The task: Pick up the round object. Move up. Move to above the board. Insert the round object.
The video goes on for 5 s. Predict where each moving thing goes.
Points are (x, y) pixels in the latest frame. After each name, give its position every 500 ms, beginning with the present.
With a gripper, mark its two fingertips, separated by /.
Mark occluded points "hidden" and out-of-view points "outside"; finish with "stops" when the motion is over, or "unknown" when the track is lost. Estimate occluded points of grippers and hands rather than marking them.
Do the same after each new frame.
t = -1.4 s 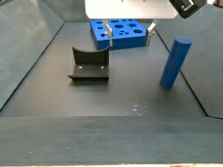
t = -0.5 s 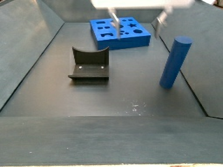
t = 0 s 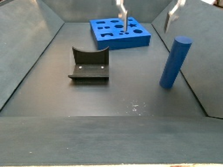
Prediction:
blue cylinder: (176, 62) (176, 62) (176, 62) (176, 62) (176, 62) (177, 62) (178, 62) (179, 62) (180, 61) (181, 61) (182, 61)
gripper: (128, 28)/(164, 30) (144, 29)/(181, 31) (156, 31)/(192, 33) (164, 42)/(196, 42) (167, 53)/(199, 53) (174, 54)/(188, 55) stops

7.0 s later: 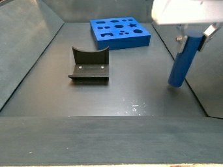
blue cylinder: (185, 59) (194, 45) (203, 31) (214, 10) (194, 3) hidden hidden hidden (121, 1) (117, 2) (116, 4)
gripper: (182, 50)/(196, 49) (191, 35)/(208, 34) (204, 12)/(222, 11) outside outside outside outside outside outside outside outside

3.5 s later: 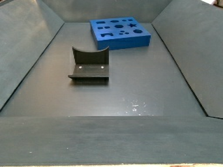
blue cylinder: hidden (121, 1) (117, 2) (116, 4) (120, 7) (121, 11) (121, 11) (121, 12) (121, 12) (122, 14) (123, 17)
gripper: outside outside outside outside outside outside outside outside outside/(126, 0) (118, 2)/(127, 4) (120, 8)/(128, 9)

